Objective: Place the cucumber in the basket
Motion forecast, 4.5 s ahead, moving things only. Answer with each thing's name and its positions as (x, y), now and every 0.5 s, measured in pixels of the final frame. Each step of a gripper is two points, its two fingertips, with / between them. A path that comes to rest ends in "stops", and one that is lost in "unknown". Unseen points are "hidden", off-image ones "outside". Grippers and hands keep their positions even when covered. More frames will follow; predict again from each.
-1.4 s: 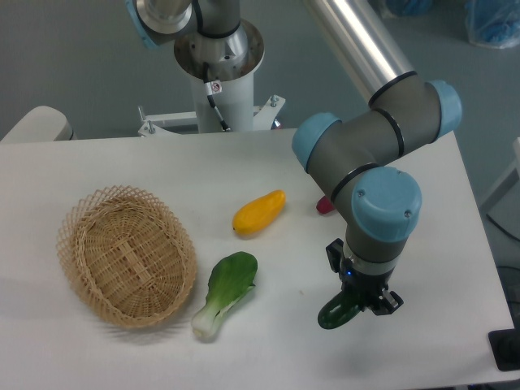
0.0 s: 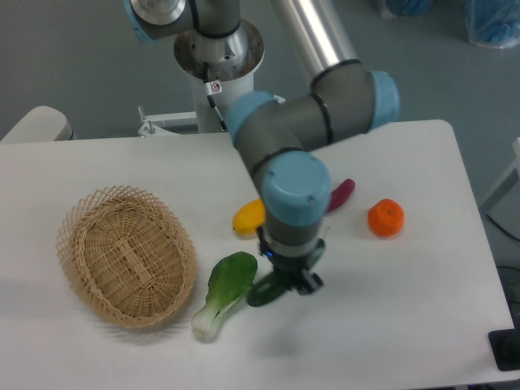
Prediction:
dark green cucumber: (287, 275) (225, 242) (175, 233) (140, 232) (128, 232) (117, 232) (122, 239) (129, 245) stops
gripper: (288, 280)/(288, 280) (224, 242)/(224, 242) (170, 236)/(170, 236) (137, 237)/(137, 237) (120, 238)/(120, 238) (118, 241)/(115, 235) (126, 254)/(104, 219) (123, 257)/(102, 222) (159, 276)/(135, 239) (217, 284)/(193, 244)

